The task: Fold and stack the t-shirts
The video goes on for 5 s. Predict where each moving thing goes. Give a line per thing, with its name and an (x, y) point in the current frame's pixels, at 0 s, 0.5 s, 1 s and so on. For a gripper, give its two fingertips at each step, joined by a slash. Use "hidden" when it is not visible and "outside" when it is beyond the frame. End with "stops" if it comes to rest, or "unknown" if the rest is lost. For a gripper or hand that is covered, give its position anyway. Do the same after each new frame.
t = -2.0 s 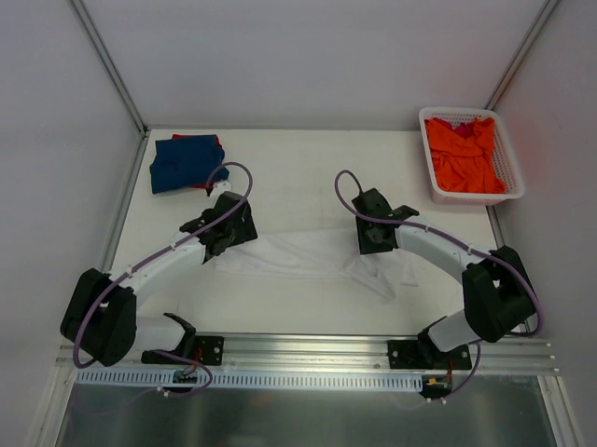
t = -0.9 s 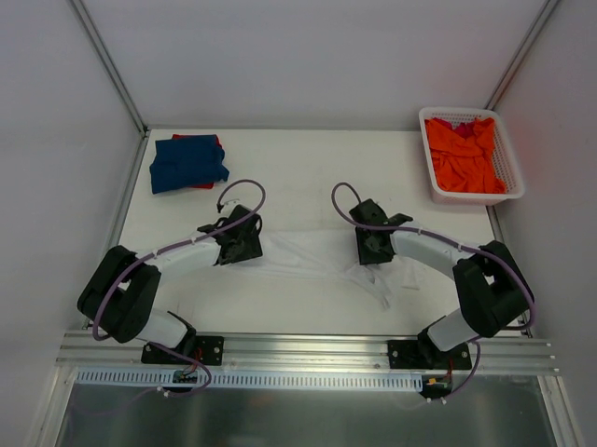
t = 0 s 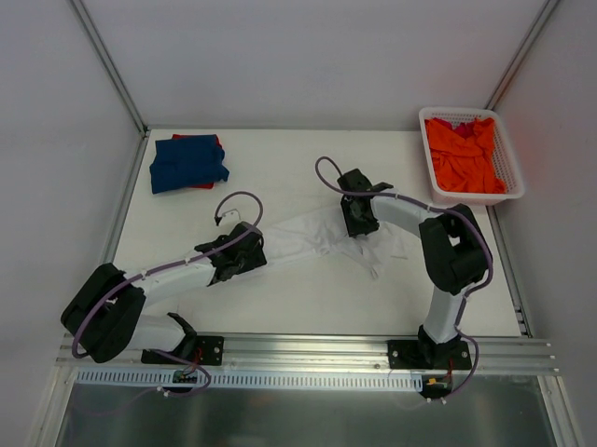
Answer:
white t-shirt: (324, 242) (330, 233) (335, 229) (335, 230) (339, 231) (342, 238) (341, 244) stops
robot's left gripper: (241, 266)/(261, 259) (251, 278)/(269, 269) (263, 283)/(281, 273) (264, 285)/(282, 274) (276, 291)/(295, 281) (295, 303)/(315, 295) (298, 295)/(325, 294) (267, 213)/(295, 209) (296, 184)/(320, 186) (318, 171)/(338, 172) (332, 178)/(349, 175)
robot's right gripper: (356, 235)/(365, 232) (347, 206)/(355, 203) (344, 197)/(352, 193) (348, 206)/(357, 202) (345, 195)/(353, 190) (344, 176)/(354, 171) (347, 167)/(357, 163) (368, 172)/(381, 170) (406, 190)/(421, 190) (405, 194)/(421, 194) (394, 195)/(410, 194)

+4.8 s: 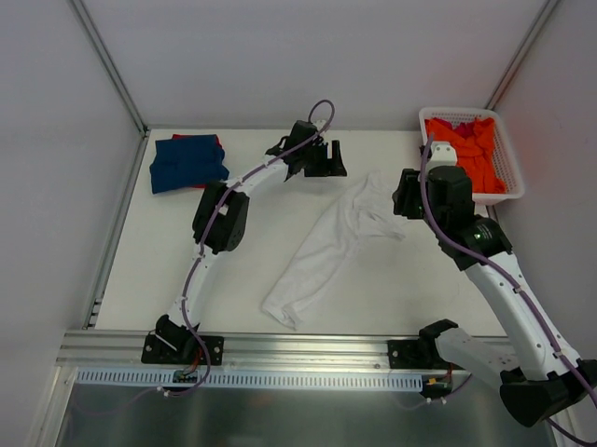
white t-shirt: (339, 245) (339, 245) (339, 247) (338, 250) (331, 240) (318, 221) (307, 210) (303, 212) (299, 216) (292, 221) (299, 232)
robot's left gripper: (327, 175)/(345, 174) (338, 182)/(353, 177) (353, 193)/(366, 187) (361, 198)/(363, 197) (354, 197)/(354, 196) (308, 170)/(308, 170) (285, 166)/(286, 165) (277, 167)/(277, 166) (265, 172)/(280, 158) (255, 181)/(275, 168) (266, 180)/(289, 171)
robot's right gripper: (395, 195)/(411, 194) (395, 194)/(411, 194) (394, 192)/(410, 192) (398, 192)/(414, 192) (397, 192)/(413, 192) (395, 194)/(412, 194) (392, 194)/(408, 194) (391, 194)/(407, 194) (386, 199)/(402, 199) (374, 223)/(389, 223) (367, 221)/(382, 220)

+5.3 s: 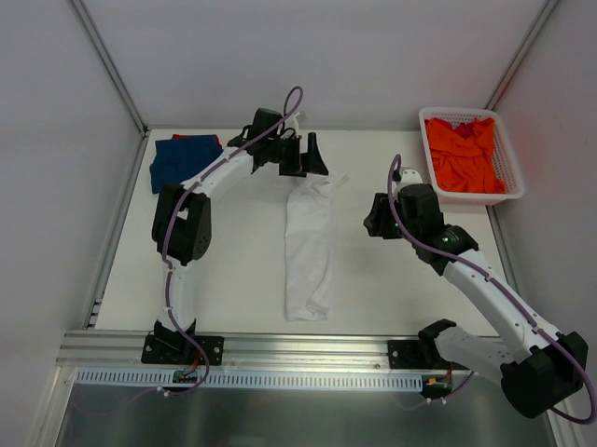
robot's left gripper: (306, 174)/(327, 171) (279, 183)/(302, 179) (263, 238)/(287, 230) (264, 266)/(289, 258) stops
robot's right gripper: (365, 221)/(379, 221) (363, 224)/(377, 224) (357, 257)/(371, 257) (355, 213)/(370, 215) (362, 187)/(376, 190) (359, 176)/(371, 179) (364, 181)/(376, 185) (364, 183)/(369, 185) (365, 185)/(365, 185) (357, 177)/(357, 177) (333, 169)/(333, 169)

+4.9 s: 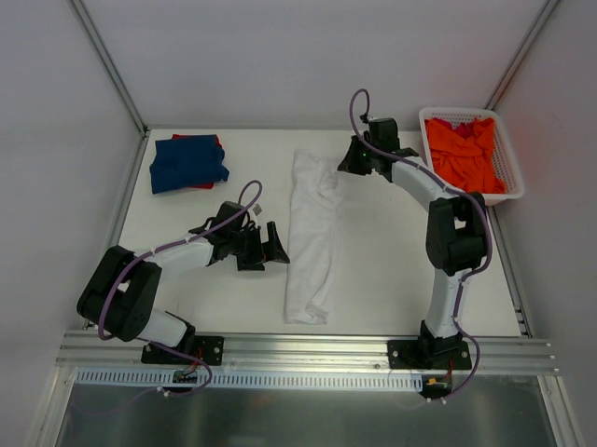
robot's left gripper: (265, 267)/(289, 260) (265, 267)/(289, 260) (265, 268)/(289, 260) (266, 268)/(289, 261) (266, 268)/(289, 261) (266, 268)/(290, 260) (267, 268)/(291, 261) (268, 265)/(291, 258) (266, 260)/(289, 254) (259, 266)/(283, 261) (252, 276)/(276, 270)
robot's right gripper: (339, 168)/(339, 168) (315, 176)/(317, 176) (313, 185)/(317, 186) (312, 175)/(316, 175) (333, 165)/(337, 165) (331, 185)/(334, 186) (330, 188)/(333, 188) (339, 181)/(345, 181) (365, 186)/(372, 186) (358, 242)/(366, 242) (349, 275)/(357, 273)

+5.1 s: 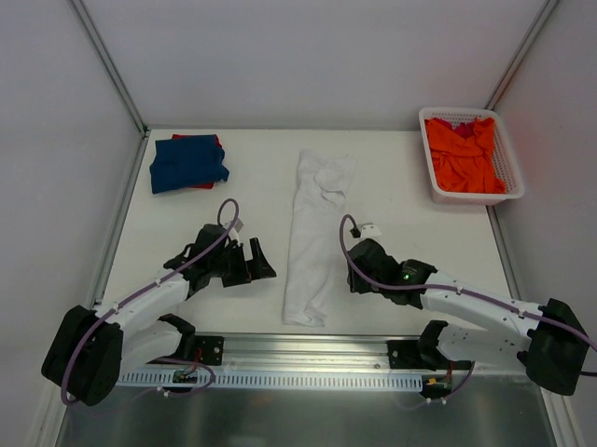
robot's left gripper: (250, 279)/(275, 273) (248, 282)/(273, 275) (246, 279)/(271, 273) (250, 285)/(275, 279) (267, 281)/(293, 276) (274, 284)/(298, 278) (283, 295)/(305, 290) (286, 306)/(305, 301) (288, 311)/(288, 310) (288, 312)/(289, 311) (294, 290)/(295, 290)
robot's right gripper: (349, 279)/(357, 277) (344, 286)/(352, 284) (344, 294)/(352, 291) (332, 301)/(352, 294) (349, 293)/(370, 292) (339, 302)/(357, 303) (325, 303)/(342, 306) (314, 303)/(330, 305) (323, 309)/(323, 309) (328, 308)/(328, 308) (331, 297)/(331, 297)

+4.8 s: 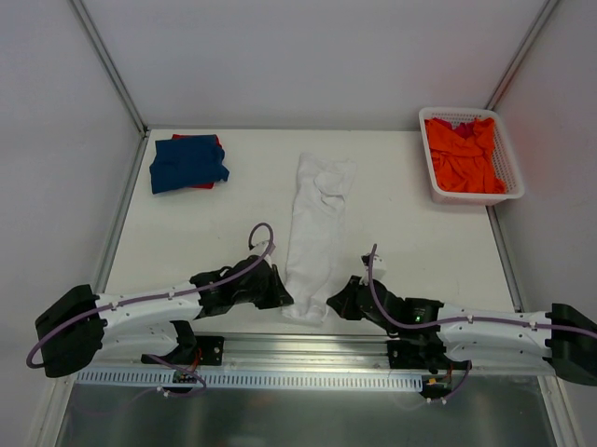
white t-shirt: (317, 236) (320, 224) (322, 214) (322, 211) (322, 208) stops
robot's left gripper: (291, 300)/(292, 300) (300, 275)/(301, 275) (301, 246)/(301, 246) (305, 231)/(306, 231) (301, 216)/(301, 216) (303, 205)/(304, 205) (284, 203)/(310, 200) (273, 214)/(300, 210) (277, 238)/(305, 236) (280, 245)/(309, 243) (282, 241)/(311, 239)
robot's right gripper: (329, 300)/(329, 300) (334, 282)/(334, 282) (345, 255)/(345, 255) (346, 241)/(346, 241) (341, 222)/(341, 222) (340, 212)/(340, 212) (338, 215)/(345, 216) (342, 195)/(353, 197) (331, 217)/(342, 217) (322, 236)/(332, 236) (317, 240)/(327, 240)

